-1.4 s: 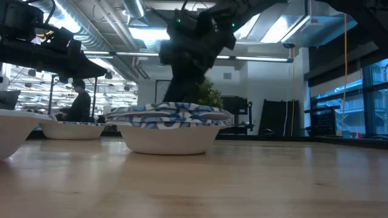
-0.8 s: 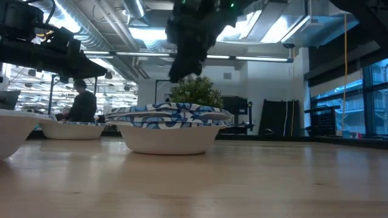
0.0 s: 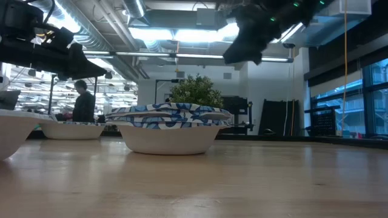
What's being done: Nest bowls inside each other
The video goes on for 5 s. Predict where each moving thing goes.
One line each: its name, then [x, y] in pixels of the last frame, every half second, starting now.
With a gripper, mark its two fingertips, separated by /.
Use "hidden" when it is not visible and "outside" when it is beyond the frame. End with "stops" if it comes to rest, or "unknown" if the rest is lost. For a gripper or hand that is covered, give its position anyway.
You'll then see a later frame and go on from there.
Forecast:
blue-patterned paper bowl: [72, 130] [72, 130] [72, 130] [72, 130] [72, 130] [72, 130] [72, 130] [72, 130] [72, 130] [79, 130] [83, 130]
robot's left gripper: [103, 74]/[105, 73] [103, 74]/[106, 73] [98, 83]/[100, 82] [100, 82]/[104, 80] [101, 95]/[106, 93] [98, 111]/[103, 109] [96, 115]/[101, 115] [91, 123]/[96, 124] [89, 127]/[93, 127] [91, 128]/[91, 128] [96, 128]/[98, 127]
robot's right gripper: [223, 58]/[224, 63] [252, 66]/[253, 73] [257, 64]/[256, 70] [258, 67]/[257, 72] [258, 68]/[257, 73] [257, 70]/[257, 74] stops

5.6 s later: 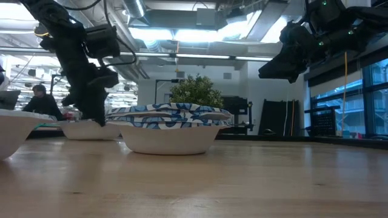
blue-patterned paper bowl: [92, 130] [117, 114] [139, 92] [147, 91] [155, 91] [162, 94] [167, 105] [172, 115] stops
robot's left gripper: [103, 125]/[105, 125] [120, 113]/[120, 112] [138, 72]/[138, 71] [144, 35]/[144, 34] [142, 45]/[142, 45] [135, 98]/[135, 98] [151, 85]/[148, 80] [166, 39]/[161, 31] outside [65, 27]/[58, 17] outside
robot's right gripper: [258, 72]/[258, 77] [259, 73]/[259, 77] [259, 76]/[259, 80] [259, 76]/[259, 80] [259, 76]/[260, 81] [259, 77]/[260, 82] [260, 79]/[262, 84] [262, 82]/[263, 87] [264, 84]/[265, 89] [263, 83]/[265, 89] [261, 79]/[262, 85]

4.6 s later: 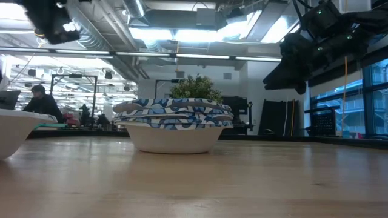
blue-patterned paper bowl: [11, 132] [11, 132] [11, 132] [11, 132] [12, 130] [14, 124] [15, 119] [14, 118] [15, 120] [17, 123] [19, 125]
robot's left gripper: [49, 36]/[42, 26] outside outside [28, 97]/[19, 94] [18, 113]/[6, 111] [14, 121]/[1, 120] [12, 121]/[0, 120] [7, 121]/outside [12, 121]/[2, 120] [44, 122]/[37, 121] [57, 123]/[51, 122]
robot's right gripper: [263, 83]/[264, 88] [261, 79]/[262, 85] [261, 78]/[262, 85] [258, 72]/[259, 78] [258, 70]/[259, 76] [258, 70]/[258, 76] [257, 68]/[258, 74] [257, 68]/[258, 74] [256, 66]/[257, 72] [258, 74]/[260, 77] [260, 72]/[262, 76]

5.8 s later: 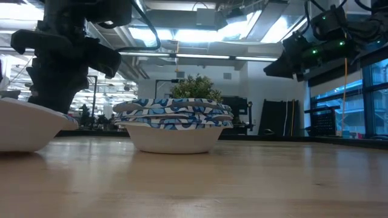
stack of blue-patterned paper bowls: [174, 130] [174, 130] [174, 130] [176, 130] [181, 130] [185, 130] [190, 130] stops
blue-patterned paper bowl: [173, 117] [173, 117] [173, 117] [176, 118] [182, 118] [187, 119] [192, 119] stops
blue-patterned paper bowl: [22, 125] [22, 125] [24, 125] [28, 128] [31, 132] [33, 134] stops
robot's left gripper: [61, 123]/[57, 122] [61, 123]/[57, 122] [67, 123]/[64, 122] [76, 122]/[74, 122] [98, 116]/[96, 114] [132, 106]/[133, 102] [136, 93]/[139, 90] [144, 82]/[148, 79] [145, 81]/[148, 78] [128, 91]/[129, 88] [93, 98]/[88, 94]
robot's right gripper: [263, 71]/[265, 74] [267, 69]/[270, 70] stops

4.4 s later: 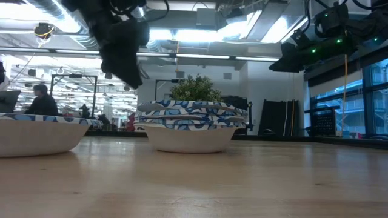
blue-patterned paper bowl: [33, 134] [33, 134] [33, 134] [33, 134] [40, 127] [74, 88] [108, 49] [140, 25] [168, 62] [185, 95] [194, 110]
robot's left gripper: [137, 87]/[139, 84] [101, 96]/[99, 92] [77, 105]/[68, 102] [76, 119]/[67, 118] [79, 129]/[71, 129] [77, 128]/[76, 128] [88, 102]/[88, 102] [153, 39]/[153, 39] [169, 78]/[169, 78] [168, 106]/[168, 106] [181, 104]/[182, 101]

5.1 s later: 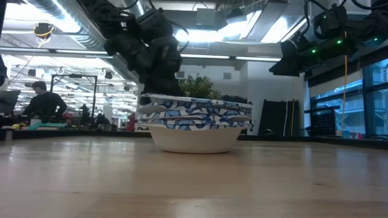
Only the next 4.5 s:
robot's left gripper: [181, 104]/[182, 101] [183, 97]/[184, 92] [173, 92]/[174, 89] [142, 39]/[144, 38] [121, 51]/[123, 50] [121, 49]/[122, 47] [120, 62]/[121, 61] [117, 66]/[117, 66] stops
robot's right gripper: [269, 71]/[272, 73] [269, 71]/[272, 74] [269, 71]/[272, 74] [272, 72]/[276, 74] [282, 64]/[285, 67] [297, 56]/[300, 60] [293, 61]/[296, 65] [293, 66]/[295, 70] stops

